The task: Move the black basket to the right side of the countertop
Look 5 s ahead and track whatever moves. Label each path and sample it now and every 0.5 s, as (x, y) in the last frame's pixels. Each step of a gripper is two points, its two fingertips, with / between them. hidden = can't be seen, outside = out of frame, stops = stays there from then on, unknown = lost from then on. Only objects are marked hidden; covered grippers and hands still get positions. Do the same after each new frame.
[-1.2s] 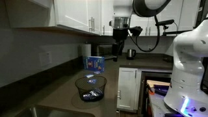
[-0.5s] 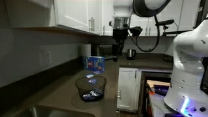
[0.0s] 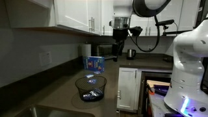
black wire basket: (91, 88) (91, 88) (91, 88) (91, 88) (91, 88) (91, 88) (90, 88) (89, 86) (90, 83) (93, 78) (96, 73)
gripper: (120, 55)/(115, 61) (120, 56)/(115, 62) (116, 62)/(110, 67) (113, 69)/(104, 72) (110, 74)/(101, 78) (107, 78)/(101, 81) (105, 80)/(103, 81) (101, 77)/(101, 78) (101, 71)/(100, 72) (104, 67)/(104, 67) (105, 63)/(104, 63)

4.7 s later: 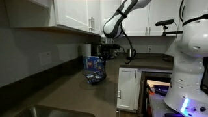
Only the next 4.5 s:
black wire basket: (94, 75) (97, 71) (100, 67) (102, 65) (102, 65) (103, 65) (104, 65) (106, 66) stops
gripper: (104, 65)/(104, 65) (106, 61)/(105, 61) (109, 61)/(109, 61) (110, 60)/(110, 60) (109, 60)/(109, 60) (109, 62)/(108, 62) (110, 61)/(110, 61) (113, 64)/(110, 63) (110, 60)/(104, 59) (110, 54)/(100, 54)

